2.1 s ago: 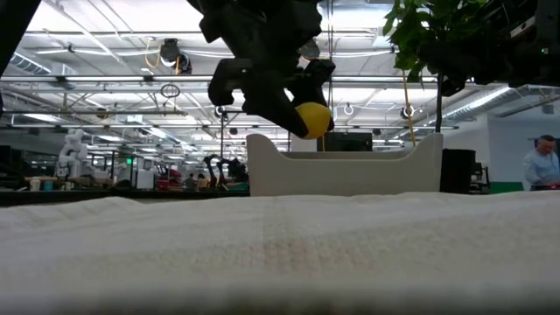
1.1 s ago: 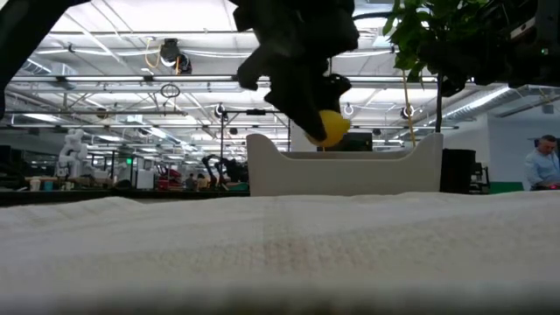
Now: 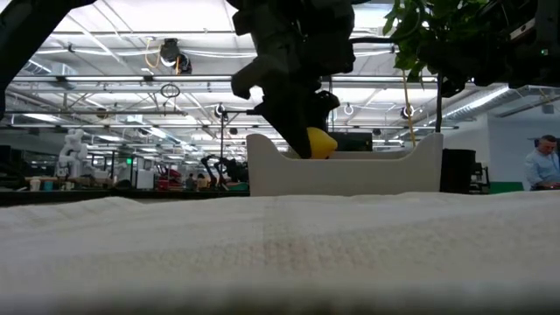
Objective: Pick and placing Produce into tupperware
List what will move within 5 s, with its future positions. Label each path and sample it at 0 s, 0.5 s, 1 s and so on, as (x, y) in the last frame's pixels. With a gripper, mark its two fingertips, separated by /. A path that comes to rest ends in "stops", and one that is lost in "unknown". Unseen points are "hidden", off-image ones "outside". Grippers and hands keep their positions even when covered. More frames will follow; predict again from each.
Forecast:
yellow lemon: (316, 144) (314, 153) (312, 163) (311, 168) hidden hidden hidden hidden hidden hidden hidden
robot's left gripper: (324, 158)/(308, 156) (327, 162)/(310, 161) (327, 181)/(311, 180) (323, 183)/(307, 182) (323, 190)/(308, 189) (324, 190)/(307, 190) (324, 190)/(303, 190) (295, 120)/(277, 117) (242, 11)/(242, 10) (229, 11)/(229, 11) (190, 38)/(190, 38)

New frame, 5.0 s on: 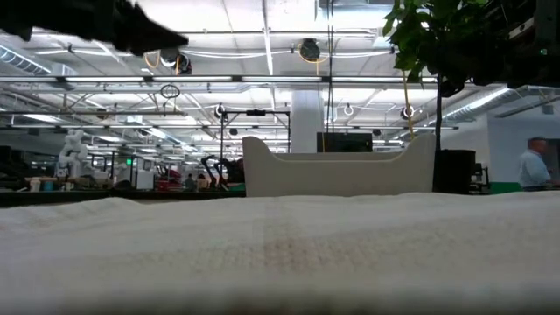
robot's left gripper: (190, 38)/(190, 38) (174, 32)/(174, 32) (170, 26)/(170, 26) (170, 59)/(170, 59) (165, 60)/(165, 60) (165, 64)/(164, 63) (165, 70)/(164, 70) (166, 78)/(166, 78) (166, 79)/(166, 79) (165, 84)/(165, 84) (166, 84)/(165, 84)
robot's right gripper: (424, 76)/(424, 76) (424, 76)/(424, 76) (426, 72)/(426, 72) (426, 73)/(426, 73) (426, 73)/(426, 73) (425, 74)/(425, 74) (422, 82)/(422, 82) (420, 85)/(420, 85) (415, 93)/(415, 93) (419, 92)/(419, 92) (419, 89)/(419, 89)

